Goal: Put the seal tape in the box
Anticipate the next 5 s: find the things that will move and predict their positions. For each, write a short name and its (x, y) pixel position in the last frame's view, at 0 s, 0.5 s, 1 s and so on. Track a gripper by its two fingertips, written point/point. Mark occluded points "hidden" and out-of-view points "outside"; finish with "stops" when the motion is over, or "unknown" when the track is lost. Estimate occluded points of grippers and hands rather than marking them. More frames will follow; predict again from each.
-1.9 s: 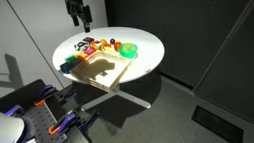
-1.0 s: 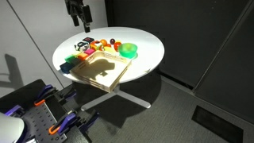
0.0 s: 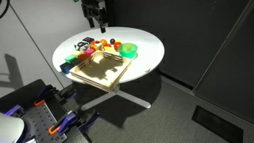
gripper: (103, 33)/(93, 28) (115, 37)/(105, 33) (126, 45)/(115, 41) (134, 47)/(120, 45) (135, 46)/(121, 44) (134, 50)/(120, 48) (138, 55)/(124, 54) (141, 59)/(127, 58) (144, 62)/(130, 62) (145, 64)/(132, 65) (145, 67)/(132, 68)

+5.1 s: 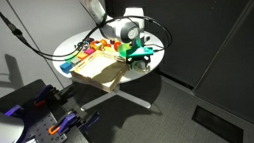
white seal tape roll: (142, 67) (142, 67) (142, 67) (142, 67) (142, 67) (144, 67) (147, 68) (150, 63) (150, 56) (142, 54) (133, 55)
gripper: (145, 67)/(132, 68) (145, 67)/(132, 68) (145, 66)/(132, 67) (145, 67)/(132, 68) (145, 67)/(132, 68) (142, 69)/(136, 69) (142, 68)/(138, 69) (146, 64)/(142, 64) (145, 57)/(141, 58) (137, 55)/(133, 55) (127, 56)/(124, 57)

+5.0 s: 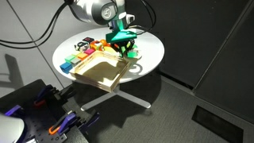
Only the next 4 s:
white seal tape roll: (133, 55) (124, 62) (115, 68) stops
gripper: (127, 56)/(124, 57) (114, 56)/(111, 56) (110, 54)/(101, 56) (110, 48)/(95, 51) (108, 43)/(92, 45) (102, 42)/(86, 42) (89, 38)/(72, 36) (81, 30)/(65, 28) (79, 27)/(65, 23)

